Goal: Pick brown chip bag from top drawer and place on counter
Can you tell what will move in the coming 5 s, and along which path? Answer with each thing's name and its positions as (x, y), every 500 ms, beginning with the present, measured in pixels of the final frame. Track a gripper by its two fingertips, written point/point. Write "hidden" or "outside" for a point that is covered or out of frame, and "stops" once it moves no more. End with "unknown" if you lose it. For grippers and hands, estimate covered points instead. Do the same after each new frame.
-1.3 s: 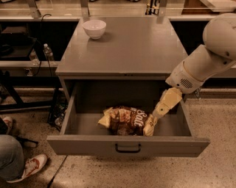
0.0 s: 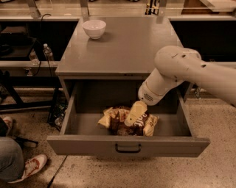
brown chip bag: (129, 122) (129, 122) (128, 122) (127, 123) (125, 124) (130, 118) (139, 110) (145, 105) (147, 91) (150, 72) (150, 64)
robot gripper: (127, 124)/(130, 111) (118, 126)/(121, 113) (113, 129)/(116, 115) (110, 130)/(114, 118) (111, 126)/(113, 122) (122, 112)/(123, 109) (134, 104)/(135, 100) (141, 98)/(142, 94) (144, 84)/(144, 80) (146, 64)/(147, 61) (146, 56)/(147, 52)

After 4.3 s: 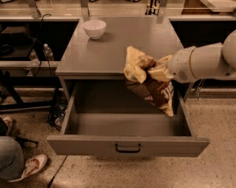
brown chip bag: (149, 79) (151, 64) (150, 64) (152, 57) (156, 48) (159, 43) (163, 43) (163, 43) (163, 45) stops
robot gripper: (145, 72)/(146, 68) (146, 56)/(147, 53) (145, 55)/(146, 51) (146, 49)/(147, 46) (149, 40)/(150, 37) (151, 35)/(152, 32) (152, 36)/(154, 33) (153, 37)/(155, 34) (152, 40)/(153, 33) (152, 44)/(152, 33) (155, 44)/(155, 33)

